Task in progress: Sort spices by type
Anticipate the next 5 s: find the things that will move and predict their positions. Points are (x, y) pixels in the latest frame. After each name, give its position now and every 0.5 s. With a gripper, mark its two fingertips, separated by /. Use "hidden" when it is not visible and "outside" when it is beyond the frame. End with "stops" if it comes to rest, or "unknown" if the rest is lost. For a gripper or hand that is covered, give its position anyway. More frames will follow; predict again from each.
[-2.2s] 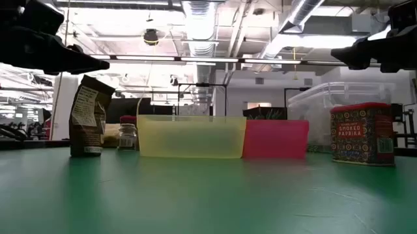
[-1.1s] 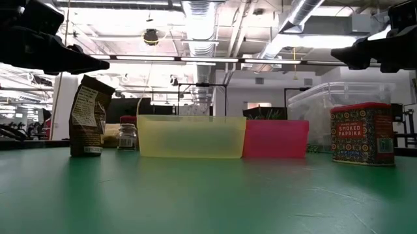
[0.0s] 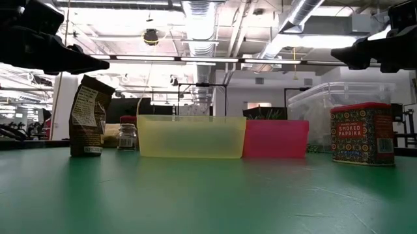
robot's left gripper: (105, 72)/(97, 72) (106, 67)/(99, 55) (106, 67)/(100, 52) (106, 66)/(100, 52) (109, 44)/(103, 32) (106, 19)/(100, 3) (108, 38)/(106, 25) (106, 31)/(104, 18) (106, 32)/(102, 19) (105, 32)/(101, 20) (103, 37)/(96, 25)
robot's right gripper: (357, 51)/(331, 56) (357, 51)/(331, 56) (357, 51)/(331, 56) (350, 51)/(328, 56) (350, 21)/(328, 42) (347, 19)/(327, 46) (330, 66)/(327, 80) (338, 84)/(339, 88) (337, 77)/(349, 87) (356, 86)/(372, 90) (350, 101)/(374, 102)

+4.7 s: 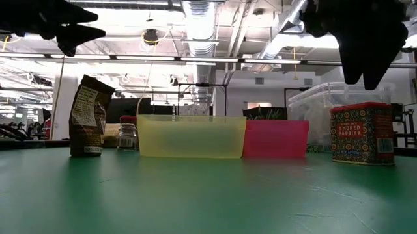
smoked paprika tin: (362, 134) (362, 134) (356, 133) (324, 105) (268, 81) (255, 94) (259, 127) (260, 135) stops
robot's left gripper: (104, 33)/(97, 20) (103, 37)/(96, 25) (103, 38)/(96, 26) (103, 40)/(96, 28) (102, 42)/(95, 32) (103, 45)/(98, 35) (103, 48)/(99, 38) (102, 51)/(98, 41) (103, 50)/(98, 40) (103, 46)/(99, 35) (102, 51)/(97, 39)
robot's right gripper: (352, 86)/(371, 91) (348, 111)/(374, 112) (341, 134)/(358, 131) (315, 109)/(324, 113) (262, 84)/(269, 88) (254, 103)/(255, 102) (261, 136)/(259, 132) (257, 113)/(257, 108) (287, 82)/(299, 81) (341, 96)/(369, 91) (345, 116)/(379, 109)

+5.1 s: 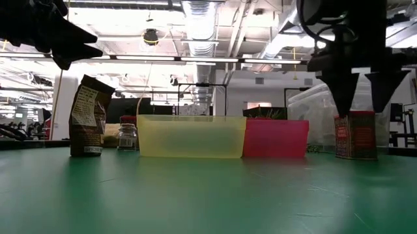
smoked paprika tin: (356, 135) (355, 135) (354, 135) (343, 109) (300, 77) (263, 116) (259, 122) (266, 131) (272, 135) stops
robot's left gripper: (101, 53)/(96, 41) (101, 52)/(96, 41) (101, 55)/(96, 45) (101, 55)/(96, 44) (101, 54)/(97, 42) (101, 56)/(98, 45) (101, 57)/(98, 45) (101, 57)/(97, 45) (103, 67)/(100, 55) (100, 23)/(82, 3) outside
robot's right gripper: (340, 119)/(376, 114) (330, 125)/(364, 120) (337, 126)/(358, 124) (332, 98)/(346, 100) (291, 67)/(300, 72) (260, 107)/(260, 100) (254, 116)/(254, 108) (256, 117)/(256, 105) (234, 85)/(240, 78) (218, 40)/(229, 43) outside/(171, 9)

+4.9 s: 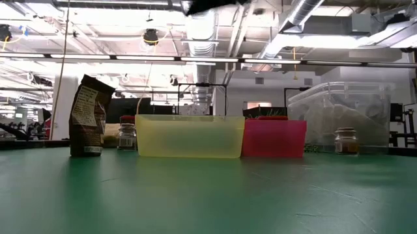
smoked paprika tin: hidden hidden hidden hidden hidden (26, 118) (72, 122) (83, 125) stops
robot's left gripper: outside outside outside outside outside (22, 93)/outside (71, 86)/(47, 91) (62, 50)/(30, 42) (91, 34)/(59, 20) (111, 44)/(74, 33) (109, 50)/(67, 38)
robot's right gripper: outside/(185, 16) outside/(127, 11) outside/(107, 16) outside/(110, 23) (85, 16)/(123, 45) (93, 20)/(134, 54) (96, 23)/(139, 55) (85, 6)/(130, 39) (159, 15)/(181, 35) (243, 42)/(252, 52) (255, 46)/(261, 65)

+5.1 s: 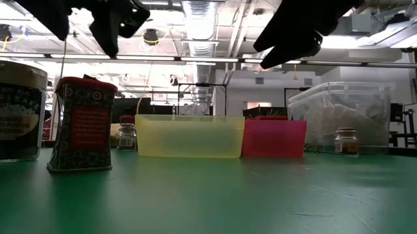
smoked paprika tin: (83, 125) (83, 125) (83, 125) (83, 125) (110, 124) (162, 126) (179, 131) (179, 131) (179, 131) (179, 131) (191, 111)
robot's left gripper: (107, 51)/(64, 36) (137, 79)/(106, 80) (130, 49)/(81, 35) (117, 97)/(36, 97) (124, 119)/(81, 120) (181, 114)/(170, 113) (189, 84)/(172, 78) (155, 41)/(141, 26) (128, 16)/outside (123, 18)/(108, 2) (124, 27)/(109, 12)
robot's right gripper: (254, 47)/(261, 66) (248, 36)/(255, 57) (247, 38)/(255, 57) (246, 36)/(254, 56) (246, 35)/(253, 55) (253, 49)/(259, 64) (252, 53)/(258, 66) (208, 46)/(218, 65) (157, 77)/(175, 86) (166, 102)/(181, 105) (178, 115)/(189, 115)

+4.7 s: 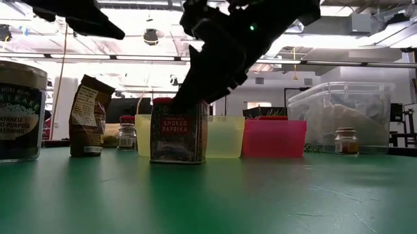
smoked paprika tin: (179, 131) (200, 98) (221, 65) (246, 63) (267, 98) (265, 112) (269, 131) (270, 135) stops
robot's left gripper: (123, 33)/(108, 19) (124, 27)/(109, 12) (123, 29)/(108, 15) (122, 32)/(107, 19) (127, 33)/(114, 22) (126, 34)/(114, 23) (125, 36)/(113, 26) (130, 67)/(127, 65) (126, 93)/(136, 88) (123, 114)/(140, 111) (130, 123)/(146, 124)
robot's right gripper: (171, 109)/(184, 110) (184, 120)/(193, 119) (206, 85)/(209, 88) (267, 56)/(270, 54) (270, 87)/(274, 81) (268, 108)/(271, 103) (270, 120)/(276, 113) (259, 76)/(267, 77) (238, 45)/(249, 46) (234, 31)/(244, 34) (233, 16)/(243, 20)

